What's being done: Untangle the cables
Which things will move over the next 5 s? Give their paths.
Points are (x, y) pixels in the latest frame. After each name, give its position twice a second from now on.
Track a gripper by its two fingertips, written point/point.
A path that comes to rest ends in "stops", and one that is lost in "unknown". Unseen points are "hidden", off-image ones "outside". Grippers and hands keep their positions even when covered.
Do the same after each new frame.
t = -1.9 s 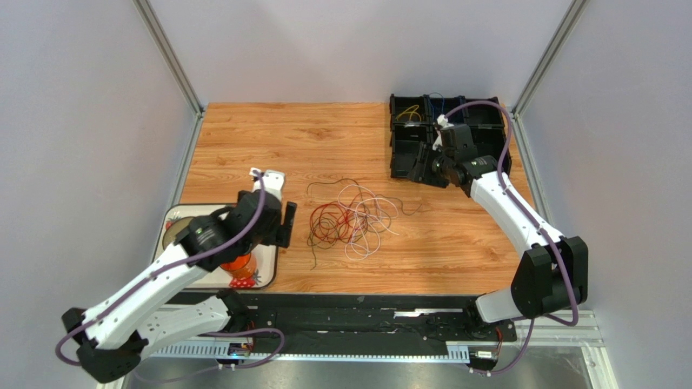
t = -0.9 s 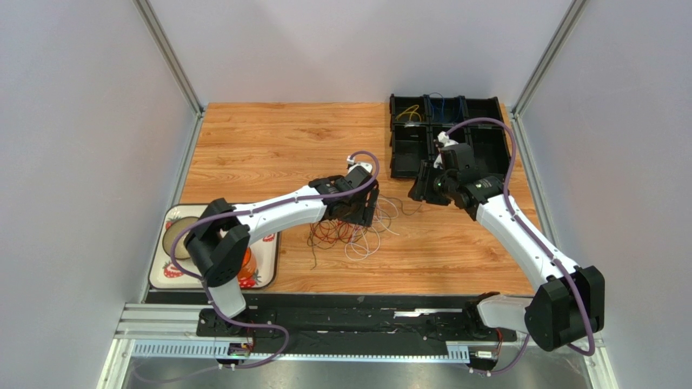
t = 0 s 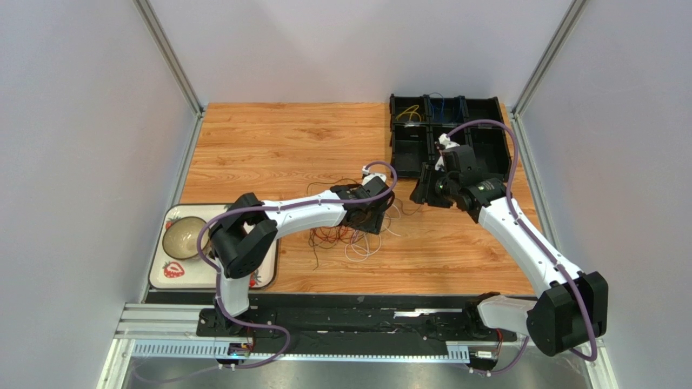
thin gray cable: (381, 210) (381, 210) (374, 216) (373, 217) (373, 217) (373, 217) (368, 194) (409, 136) (431, 132) (441, 135) (452, 127)
white cable: (363, 226) (363, 219) (343, 233) (338, 237) (337, 235) (337, 234) (340, 228) (343, 225) stops
robot's left gripper: (359, 224)/(375, 229) (360, 212)/(360, 212) (329, 234)/(329, 234) (328, 245)/(328, 245) (329, 245)/(329, 245) (329, 244)/(329, 244) (330, 243)/(330, 243) (330, 243)/(330, 243) (321, 240)/(342, 245) (314, 210)/(340, 214) (261, 221)/(288, 225)
robot's right gripper: (411, 198)/(423, 200) (410, 200)/(422, 202) (396, 209)/(407, 210) (367, 204)/(377, 206) (361, 214)/(370, 214) (363, 215)/(363, 215) (365, 175)/(365, 175) (412, 103)/(412, 103) (425, 111)/(425, 111) (437, 109)/(437, 109) (454, 98)/(454, 98)

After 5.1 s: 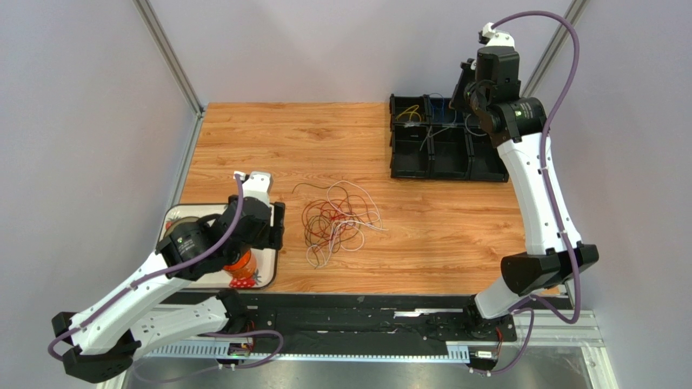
thin gray cable: (454, 124) (473, 100) (491, 80) (494, 75) (496, 79) (492, 85) (486, 94) (483, 107) (482, 112) stops
robot's right gripper: (458, 95)/(458, 95) (481, 72)/(481, 72) (496, 54)/(496, 54) (494, 54)/(494, 54) (503, 59)/(503, 59) (492, 75)/(492, 75) (480, 75)/(480, 75) (476, 78)/(486, 83) (477, 82)/(491, 89) (470, 95)/(487, 105) (416, 151)/(438, 153)

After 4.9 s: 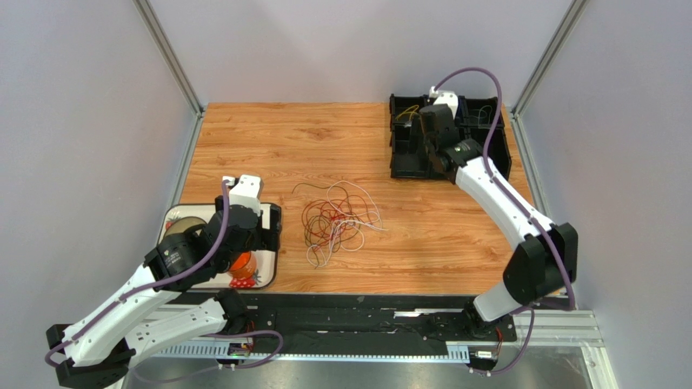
robot's left gripper: (247, 220)/(280, 226) (263, 223)/(291, 229) (299, 233)/(323, 238) (308, 244)/(328, 249) (311, 243)/(328, 248) (322, 243)/(322, 243) (342, 178)/(342, 178) (338, 229)/(338, 229) (327, 219)/(327, 219) (327, 224)/(327, 224) (322, 234)/(322, 234)
robot's right gripper: (418, 143)/(441, 145) (393, 194)/(411, 195) (381, 218)/(397, 217) (381, 222)/(396, 222) (380, 223)/(395, 223) (381, 223)/(396, 223) (386, 220)/(402, 220) (383, 219)/(399, 219) (374, 223)/(390, 222) stops

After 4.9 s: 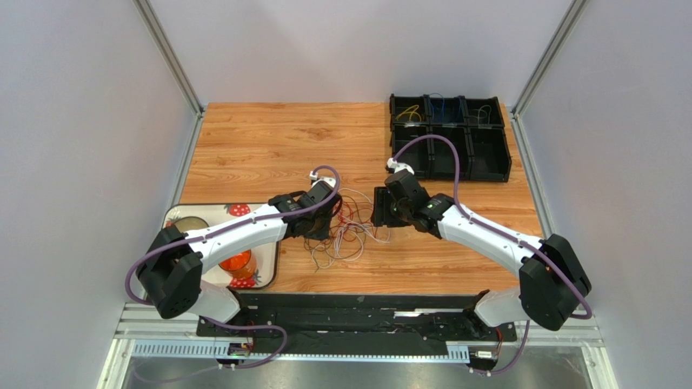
bright red cable: (339, 218) (339, 218) (339, 218) (339, 218) (339, 218) (339, 218) (339, 218) (339, 218) (342, 215) (348, 210) (361, 199)
dark red-brown cable: (329, 231) (329, 231) (329, 231) (329, 231) (329, 231) (329, 231) (329, 231) (329, 231) (330, 231) (334, 231) (345, 228)
robot's left gripper: (322, 234)/(322, 234) (323, 235)/(323, 235) (323, 236)/(323, 236) (323, 236)/(323, 236) (322, 237)/(322, 237) (322, 237)/(322, 237) (321, 239)/(321, 239) (321, 239)/(321, 239) (318, 234)/(325, 236) (311, 234)/(327, 237) (327, 231)/(343, 235)
robot's right gripper: (372, 220)/(387, 220) (370, 222)/(385, 221) (363, 226)/(378, 225) (360, 227)/(375, 226) (359, 221)/(373, 220) (360, 219)/(372, 219) (361, 221)/(369, 221) (364, 222)/(365, 221) (364, 217)/(364, 217) (363, 185)/(363, 185) (366, 161)/(366, 161)

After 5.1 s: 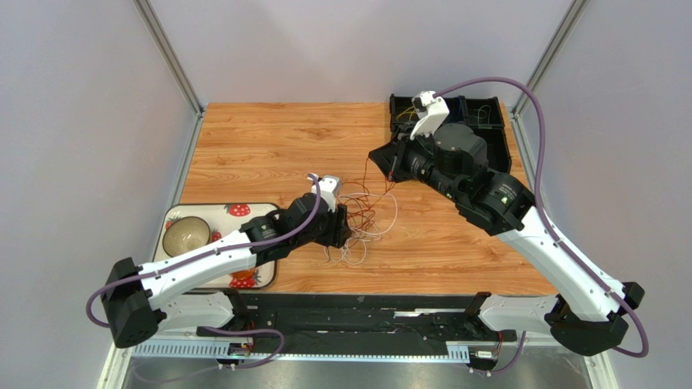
bright red cable: (365, 196) (377, 174) (391, 129) (403, 107) (402, 110) (397, 116) (394, 118) (397, 117) (413, 122) (414, 124) (402, 110)
white cable: (359, 226) (362, 232) (367, 238) (365, 240) (365, 237) stops
dark red-brown cable: (349, 227) (359, 234) stops
robot's left gripper: (335, 227)/(351, 232) (362, 216)/(362, 216) (361, 225)/(361, 225) (359, 233)/(359, 233) (338, 221)/(355, 225) (332, 213)/(348, 222) (371, 195)/(385, 206) (390, 204)/(390, 204) (370, 228)/(370, 228) (375, 228)/(375, 228) (387, 187)/(387, 187)
robot's right gripper: (370, 154)/(370, 154) (373, 136)/(373, 136) (407, 68)/(407, 68) (453, 19)/(453, 19) (438, 29)/(438, 29) (426, 39)/(426, 39) (422, 42)/(422, 42) (422, 48)/(422, 48) (444, 20)/(444, 20) (440, 16)/(440, 16) (449, 46)/(449, 46)

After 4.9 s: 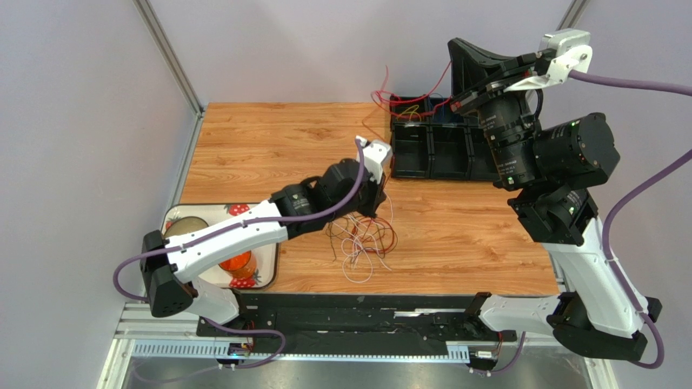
bright red cable: (404, 108) (394, 126) (403, 136) (412, 135) (421, 137) (422, 137) (421, 134) (424, 133) (427, 134) (421, 137) (418, 138)
robot's left gripper: (384, 197)/(384, 197) (385, 157)/(385, 157) (400, 143)/(400, 143) (422, 128)/(422, 128) (427, 127)/(427, 127) (432, 128)/(432, 128) (422, 140)/(422, 140) (430, 147)/(430, 147) (431, 148)/(431, 148) (420, 148)/(420, 148) (409, 146)/(416, 146)
robot's right gripper: (452, 41)/(452, 41) (418, 88)/(418, 88) (415, 104)/(415, 104) (426, 100)/(426, 100) (432, 95)/(432, 95) (431, 98)/(431, 98) (433, 106)/(433, 106) (446, 113)/(446, 113) (452, 105)/(452, 105) (432, 115)/(432, 115) (429, 115)/(429, 115)

